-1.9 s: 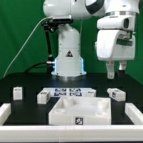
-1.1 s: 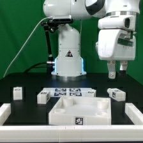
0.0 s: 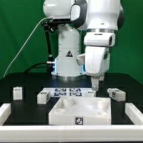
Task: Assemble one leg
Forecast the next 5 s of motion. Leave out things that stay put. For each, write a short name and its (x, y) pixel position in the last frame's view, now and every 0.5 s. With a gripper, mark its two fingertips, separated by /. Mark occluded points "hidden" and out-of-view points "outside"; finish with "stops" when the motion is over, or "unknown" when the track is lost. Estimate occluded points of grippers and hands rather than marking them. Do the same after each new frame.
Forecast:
white square tabletop: (82, 111) (82, 111) (82, 111) (82, 111) (81, 112) (81, 112) (85, 114) (88, 115) (90, 116) (104, 116) (104, 116)
gripper: (96, 90)/(99, 87) (92, 100)/(94, 95) (92, 107)/(94, 100) (92, 108)/(93, 103) (93, 106)/(93, 105) (92, 106)/(93, 105) (91, 106)/(91, 106) (92, 108)/(92, 107) (94, 108)/(94, 107) (104, 108)/(103, 107) (105, 107)/(105, 106)

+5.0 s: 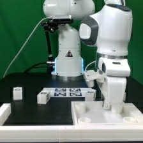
gripper: (105, 107)/(105, 106) (107, 111)/(103, 103) (107, 111)/(103, 102) (108, 95)/(105, 89) (105, 93)/(107, 88) (106, 92)/(119, 89) (115, 91)/(131, 89) (111, 90)/(127, 89) (113, 92)/(129, 91) (111, 96)/(127, 95) (110, 97)/(126, 96)

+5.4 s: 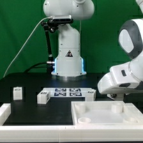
white table leg with markers: (116, 95) (115, 87) (114, 73) (116, 71) (119, 76) (123, 81) (124, 82) (128, 89) (129, 91) (130, 96) (132, 100)
gripper: (115, 97)/(122, 96) (114, 94)/(121, 94) (112, 67)/(119, 67) (115, 72)/(123, 72) (117, 71)/(126, 70) (121, 75)/(129, 74) (122, 75)/(130, 75) (128, 83)/(136, 83) (128, 84)/(137, 84) (128, 87)/(137, 87) (129, 93)/(138, 93)

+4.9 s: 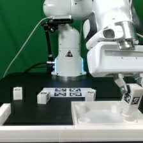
white square tabletop: (104, 116) (105, 115) (102, 115) (102, 115) stops
white table leg with markers: (132, 100) (133, 102) (131, 104) (131, 105) stops
gripper: (128, 93)/(138, 92) (132, 96)/(141, 95) (129, 97)/(138, 97) (126, 97)/(135, 97) (120, 99)/(140, 98) (120, 97)/(140, 96) (121, 94)/(141, 93) (121, 97)/(141, 92) (123, 98)/(142, 93) (119, 102)/(140, 96) (122, 101)/(136, 97)

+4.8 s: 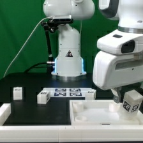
white square tabletop: (101, 115) (100, 115) (100, 116) (103, 116) (105, 116) stops
white table leg with markers: (131, 105) (129, 106) (128, 106) (129, 107) (128, 107) (129, 107) (130, 107) (131, 107) stops
gripper: (120, 102)/(140, 96) (125, 101)/(134, 98) (121, 100)/(132, 98) (122, 99)/(135, 99) (123, 99)/(135, 100) (126, 98)/(134, 101) (132, 98)/(135, 102) (127, 96)/(140, 104) (119, 98)/outside (119, 99)/outside (121, 100)/outside

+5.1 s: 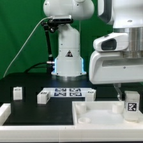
gripper: (124, 100)/(141, 99) (125, 100)/(138, 100) (125, 99)/(136, 102) (127, 98)/(132, 102) (126, 98)/(129, 104) (121, 98)/(137, 106) (119, 99)/outside (118, 102)/outside (124, 103)/(141, 103) (125, 103)/(138, 104) (126, 102)/(135, 105)

